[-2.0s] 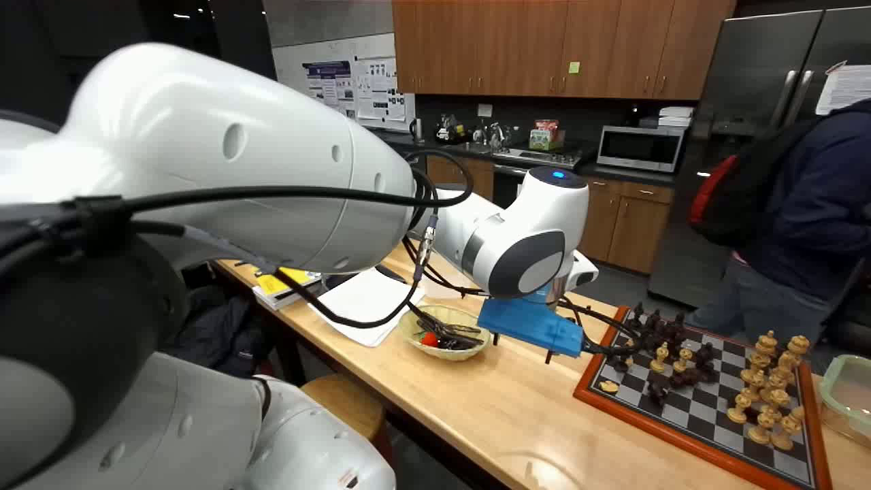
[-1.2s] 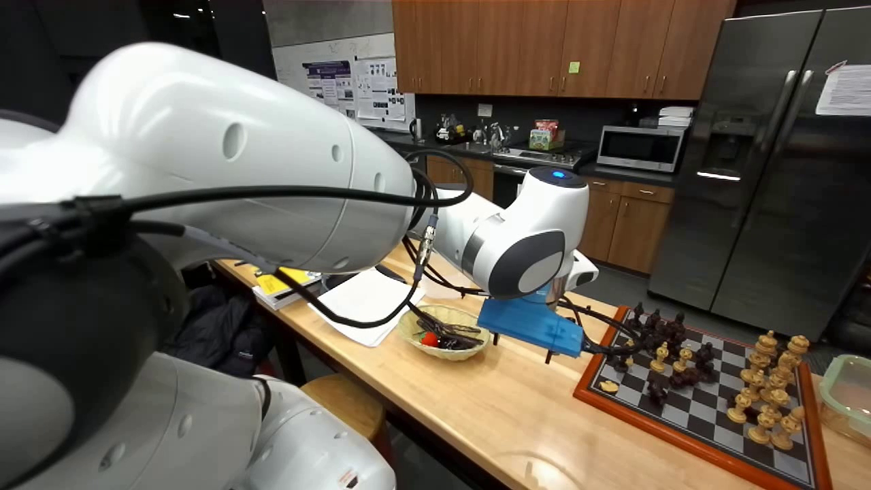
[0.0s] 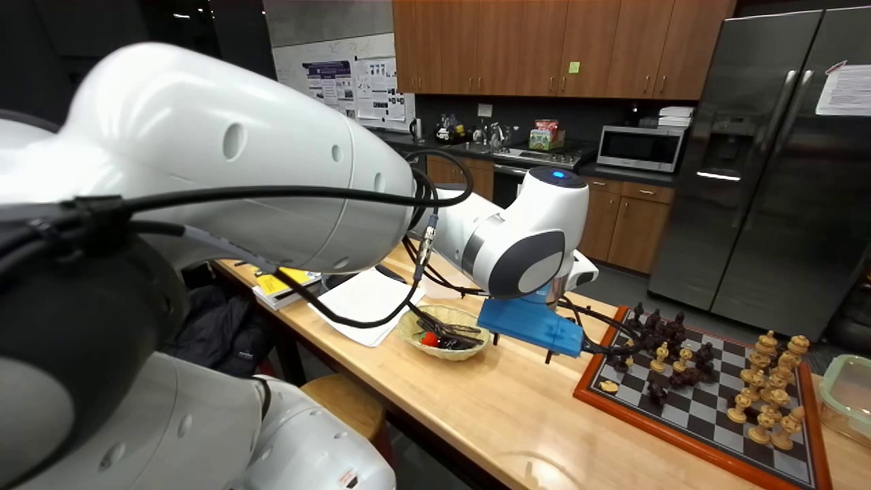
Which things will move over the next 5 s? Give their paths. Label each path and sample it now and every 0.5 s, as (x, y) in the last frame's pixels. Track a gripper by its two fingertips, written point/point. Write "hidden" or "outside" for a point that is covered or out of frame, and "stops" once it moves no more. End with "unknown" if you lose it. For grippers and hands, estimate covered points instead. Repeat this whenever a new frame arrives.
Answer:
gripper: (546, 360)/(499, 344) (534, 355)/(489, 339) (506, 332)/(468, 312) (520, 325)/(486, 306) (518, 341)/(484, 328) (522, 343)/(488, 332) (523, 339)/(488, 329) (503, 315)/(469, 315) (464, 283)/(433, 290) stops

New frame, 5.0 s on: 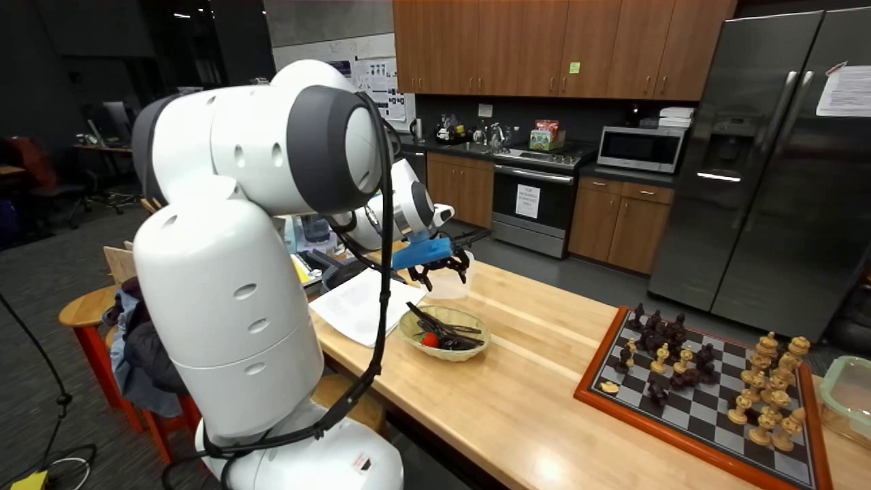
gripper: (464, 282)/(433, 289) (456, 271)/(428, 274) (451, 245)/(431, 243) (470, 249)/(457, 244) (481, 263)/(472, 257) (474, 267)/(462, 261) (469, 279)/(455, 272) (466, 288)/(455, 284) (470, 279)/(466, 278) (474, 267)/(472, 266) (484, 268)/(482, 267)

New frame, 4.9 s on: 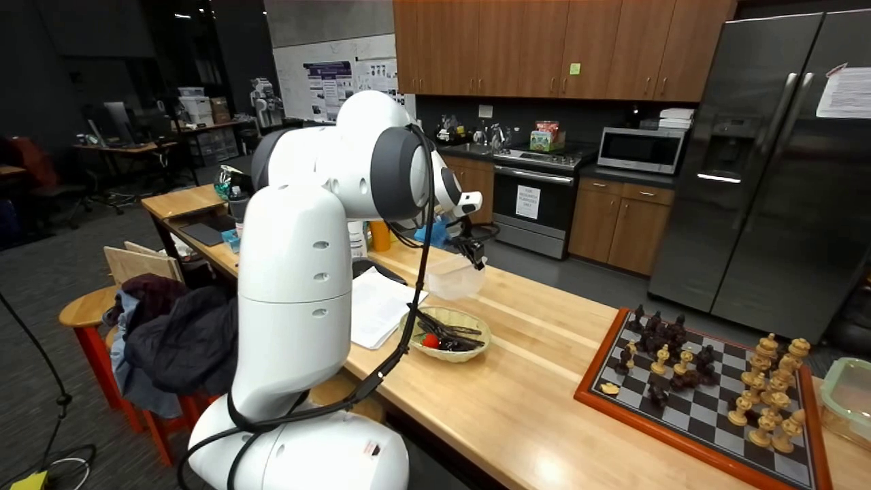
clear plastic container: (455, 274) (471, 286) stops
gripper: (481, 268)/(479, 267) (502, 274)/(500, 273) (509, 281)/(507, 279) (475, 287)/(465, 280) (450, 271)/(429, 269) (465, 273)/(445, 274) (478, 283)/(458, 283) (481, 289)/(462, 289) (483, 289)/(466, 287) (488, 285)/(472, 280) (500, 281)/(484, 274)

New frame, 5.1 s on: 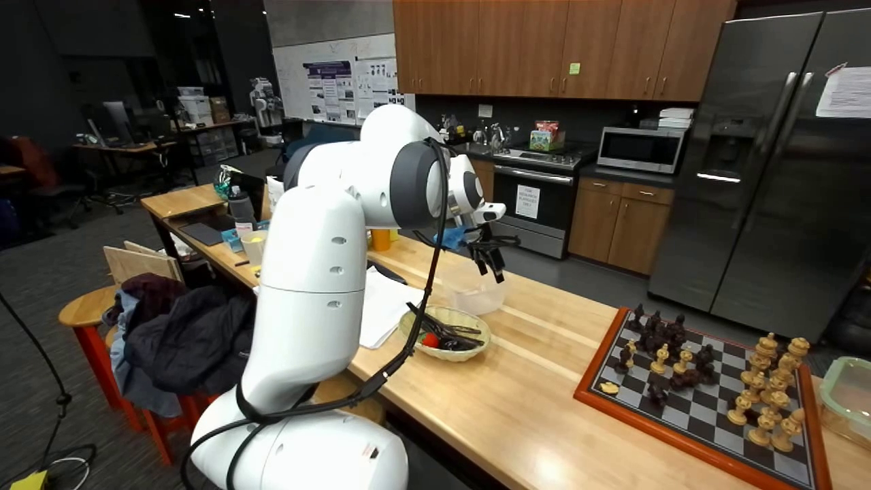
clear plastic container: (475, 287) (473, 288) (470, 288) (468, 283) (466, 281) (467, 288) (475, 299) (485, 314) (490, 321) stops
wicker basket with utensils and tomato: (445, 332) (445, 332) (445, 332) (445, 332) (445, 332) (445, 332) (444, 335) (437, 342) (433, 348) (431, 351) (428, 353)
gripper: (500, 281)/(485, 274) (504, 296)/(490, 287) (504, 304)/(496, 298) (498, 294)/(495, 292) (492, 291)/(491, 290) (491, 299)/(490, 297) (499, 311)/(498, 309) (509, 327)/(508, 325) (515, 337)/(514, 335) (519, 341)/(518, 338) (517, 344)/(516, 341)

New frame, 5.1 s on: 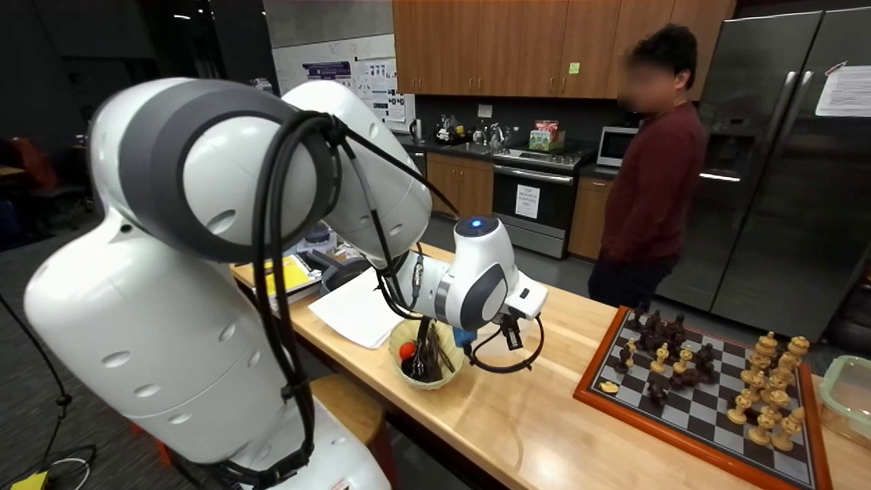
gripper: (516, 345)/(515, 343) (507, 330)/(506, 328) (509, 313)/(506, 309) (512, 309)/(499, 294) (502, 293)/(482, 280) (454, 269)/(431, 270) (422, 261)/(394, 266) (416, 273)/(384, 280) (422, 290)/(391, 300) (434, 294)/(402, 303) (446, 303)/(413, 309)

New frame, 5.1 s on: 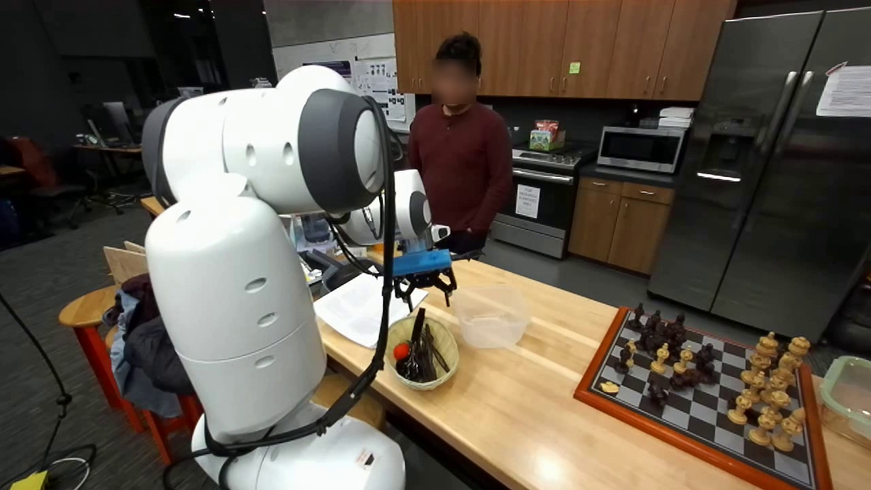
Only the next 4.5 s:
gripper: (447, 306)/(414, 311) (448, 310)/(414, 315) (445, 308)/(412, 313) (444, 308)/(410, 313) (444, 308)/(410, 313) (444, 308)/(410, 313) (448, 318)/(414, 325) (458, 338)/(421, 346) (462, 345)/(425, 353) (465, 348)/(428, 355)

